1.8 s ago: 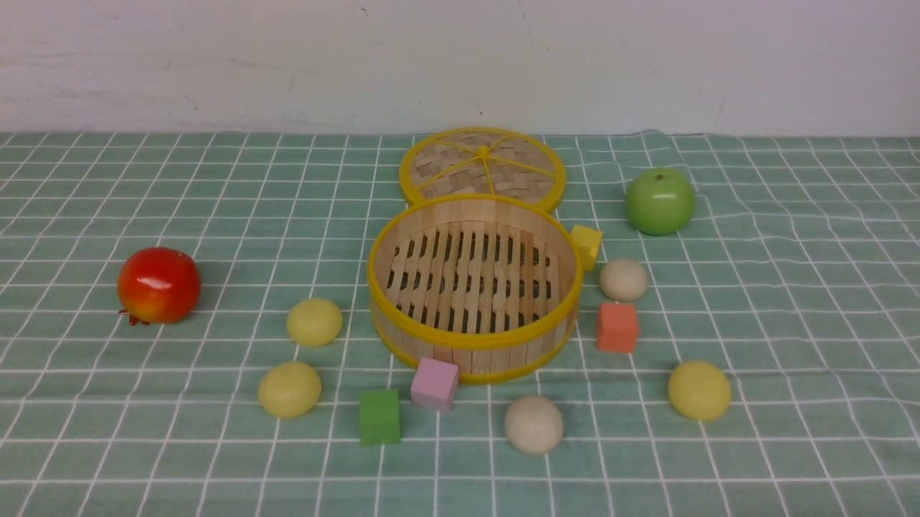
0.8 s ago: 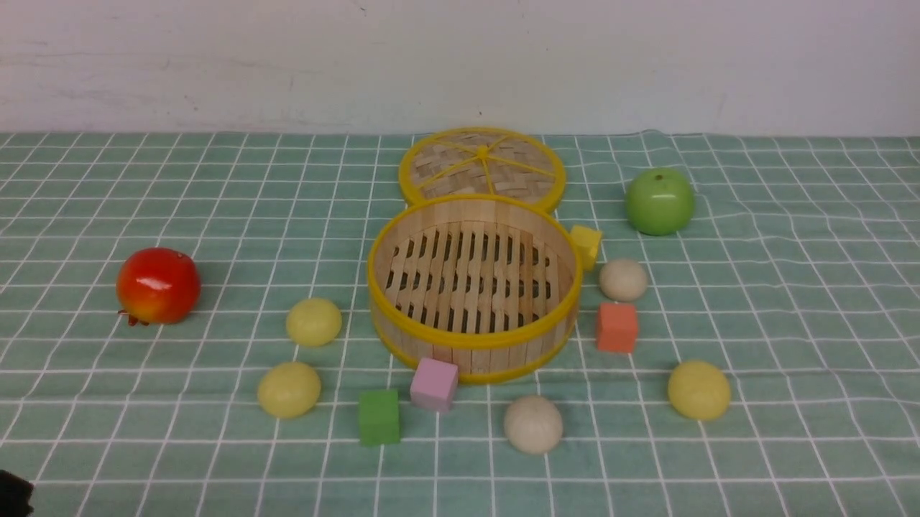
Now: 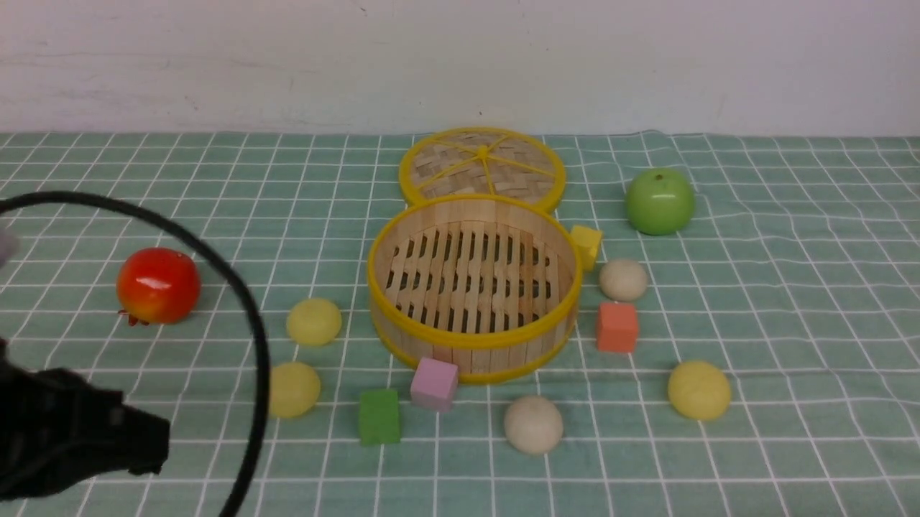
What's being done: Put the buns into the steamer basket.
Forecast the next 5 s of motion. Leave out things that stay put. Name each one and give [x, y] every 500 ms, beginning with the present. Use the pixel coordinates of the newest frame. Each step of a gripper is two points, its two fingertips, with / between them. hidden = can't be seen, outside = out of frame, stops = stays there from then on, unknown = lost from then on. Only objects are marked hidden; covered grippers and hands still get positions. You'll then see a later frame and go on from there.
yellow bun: [289, 389] [289, 389] [289, 389] [289, 389] [287, 391] [404, 306] [440, 293] [448, 304] stops
yellow bun: [313, 322] [313, 322] [313, 322] [313, 322] [313, 322] [313, 322] [313, 322] [313, 322] [313, 322] [311, 321] [352, 286]
robot's left gripper: [152, 444]/[152, 444] [269, 420]/[269, 420] [276, 370]/[289, 372] [279, 369]/[306, 375] [288, 378]/[293, 380] [408, 276]/[408, 276] [437, 287]/[452, 294] [331, 230]/[359, 235] [298, 297]/[316, 299] [302, 313]/[325, 316] [326, 230]/[326, 230]

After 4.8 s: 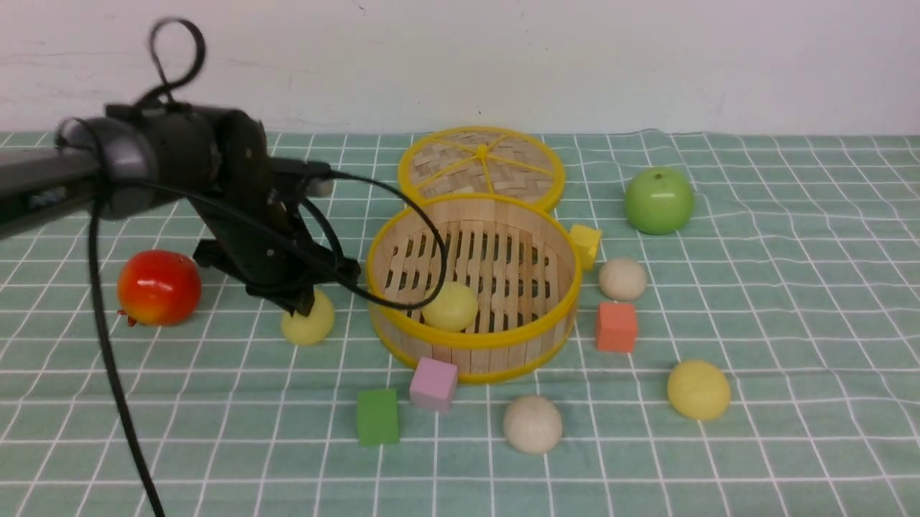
yellow bun: [308, 319] [420, 236] [418, 256] [417, 264] stops
robot's left gripper: [306, 304]/[306, 304] [415, 216]/[415, 216] [400, 239]/[431, 249] [331, 109]/[331, 109] [154, 395]/[154, 395] [85, 442]/[85, 442] [89, 447]/[89, 447] stops
robot's right gripper: outside outside outside outside outside outside outside [878, 475]/[885, 474] [586, 396]/[594, 392] [527, 392]/[554, 380] [517, 406]/[543, 394]

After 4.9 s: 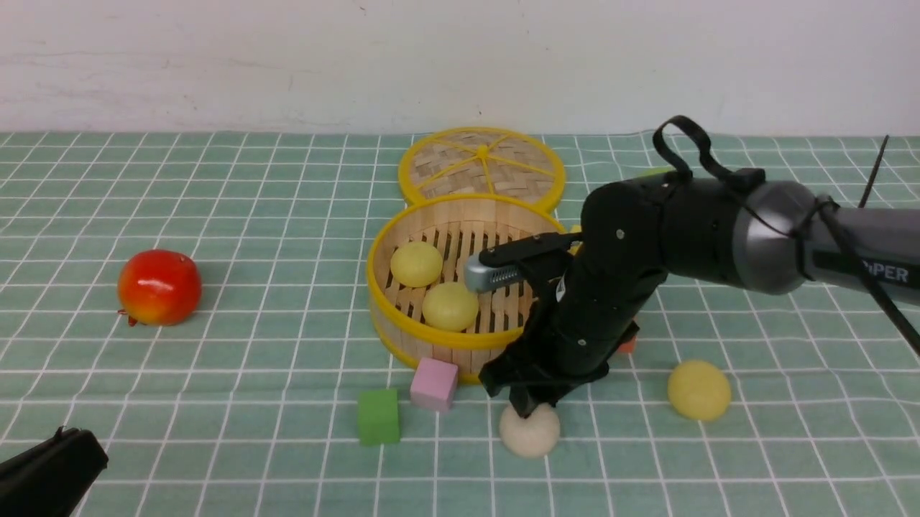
white bun: [529, 428] [533, 424] [533, 427] [532, 427] [513, 322] [504, 289] stops
yellow bun: [699, 389] [699, 389] [699, 389] [699, 389] [699, 389] [699, 389] [699, 389] [699, 389] [699, 389] [703, 388] [593, 262]
robot's right gripper: [516, 406]/[543, 394] [519, 387]/[545, 376] [517, 414]/[543, 402] [522, 418]/[530, 414] [518, 276]/[521, 275] [497, 297]/[522, 287] [650, 259]/[693, 238] [712, 366]/[743, 363] [672, 379]/[704, 376] [696, 374]/[699, 374] [616, 208]/[619, 208]

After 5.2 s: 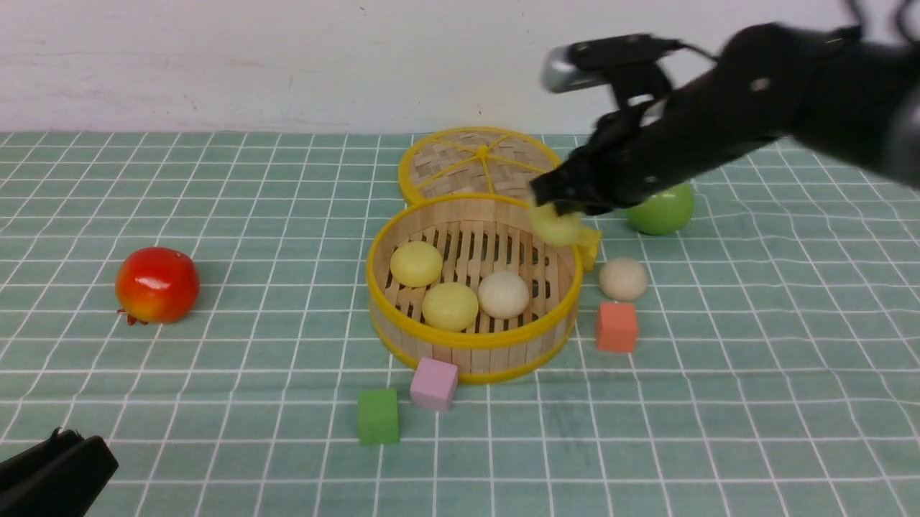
yellow bun: [556, 220] [522, 235] [499, 246] stops
white bun: [622, 280] [622, 280] [623, 280] [623, 279] [624, 278] [588, 261] [480, 211] [461, 218] [450, 233] stops
robot's right gripper: [557, 200]/[559, 199] [493, 238]/[518, 230] [592, 177]/[628, 161] [623, 244]/[652, 241] [612, 270]/[640, 267] [634, 229]/[637, 228] [482, 191]/[485, 190] [460, 205]/[466, 204] [442, 220]/[475, 211] [575, 162]/[602, 154] [864, 184]/[864, 184]

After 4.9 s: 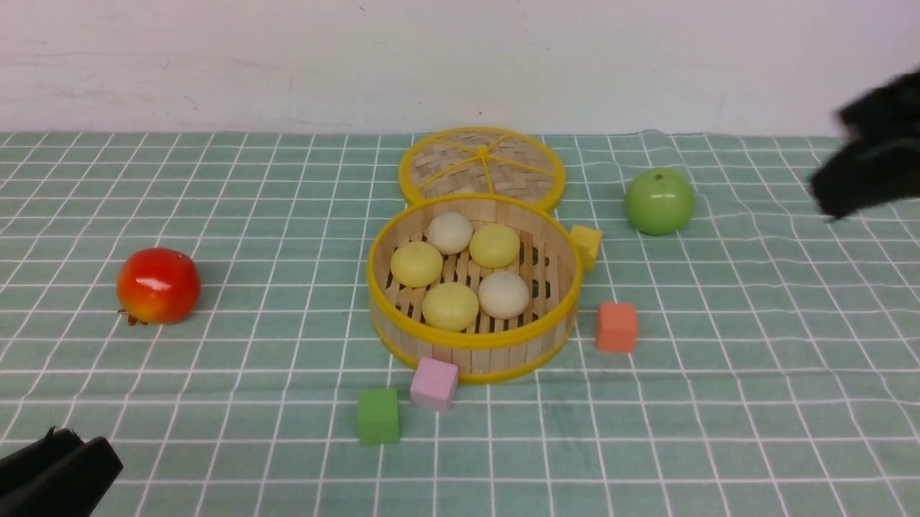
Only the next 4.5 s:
robot's left gripper: [76, 447]/[108, 456] [76, 447]/[108, 456] [77, 448]/[108, 456] [77, 448]/[108, 456] [77, 448]/[108, 456] [44, 417]/[77, 424] outside outside stops
robot's right gripper: [822, 188]/[822, 188] outside outside outside outside outside stops

